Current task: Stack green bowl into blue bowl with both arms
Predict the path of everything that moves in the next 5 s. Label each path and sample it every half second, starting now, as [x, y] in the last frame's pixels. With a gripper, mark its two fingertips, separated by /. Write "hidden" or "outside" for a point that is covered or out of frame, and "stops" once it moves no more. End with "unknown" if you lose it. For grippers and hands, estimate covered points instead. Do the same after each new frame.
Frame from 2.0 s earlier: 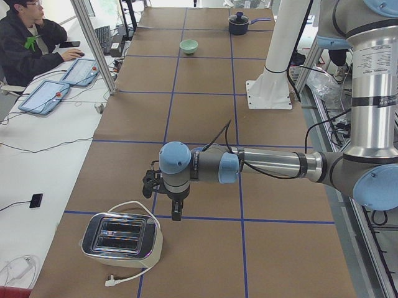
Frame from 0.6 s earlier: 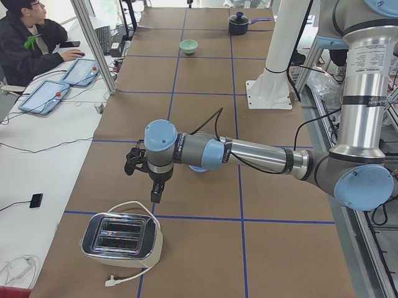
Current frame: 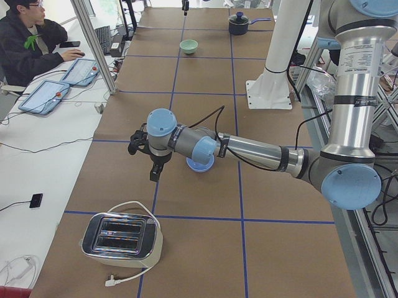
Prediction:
blue bowl: [200, 161] [200, 161] [200, 161] [200, 161] hidden hidden hidden [190, 92] [191, 90] [194, 87] [195, 88]
robot's left gripper: [156, 180]/[164, 160] [171, 170]/[177, 153] [186, 173]/[193, 158] [194, 175]/[199, 165] [195, 173]/[198, 168] [197, 168]/[197, 167] [194, 147]/[194, 147] [187, 111]/[187, 110] [191, 94]/[191, 94] [195, 94]/[195, 93] [196, 94]/[196, 94]
robot's right gripper: [186, 17]/[184, 12] [186, 24]/[184, 19] stops

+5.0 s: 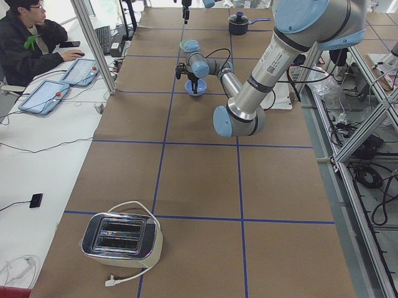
robot's left gripper: [196, 94]/[196, 94] [193, 96]/[194, 91] [183, 100]/[185, 88] [171, 130]/[176, 116] [165, 186]/[174, 169] [168, 205]/[178, 185] [170, 208]/[180, 187] [170, 208]/[180, 188] [170, 208]/[180, 188] [173, 210]/[181, 189] [178, 212]/[182, 190]
robot's right gripper: [186, 26]/[184, 20] [186, 26]/[184, 20] [186, 26]/[185, 21] [187, 29]/[185, 23] [187, 31]/[185, 25] [186, 39]/[183, 33] [187, 44]/[184, 39] [187, 44]/[186, 42] [186, 44]/[186, 43] [184, 42]/[184, 41] [181, 42]/[181, 42]

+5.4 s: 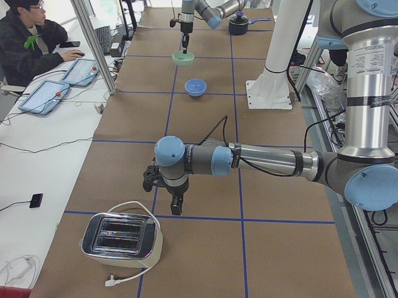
green bowl: [183, 58] [190, 70] [197, 83] stops
robot's right gripper: [186, 56]/[186, 56] [196, 72]/[196, 71] [199, 77]/[199, 77] [198, 79]/[198, 78] [197, 81]/[197, 81] [198, 81]/[198, 80] [195, 79]/[197, 74] [181, 62]/[182, 56] [170, 32]/[170, 26] [178, 11]/[178, 5] [193, 7]/[193, 1]

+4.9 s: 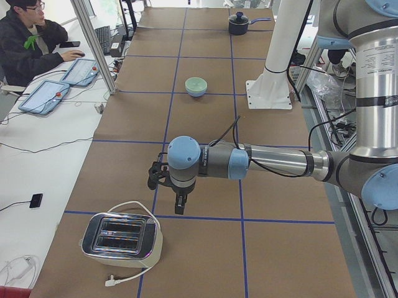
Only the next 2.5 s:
robot's right gripper: [189, 7]/[189, 1] [199, 7]/[199, 1] stops

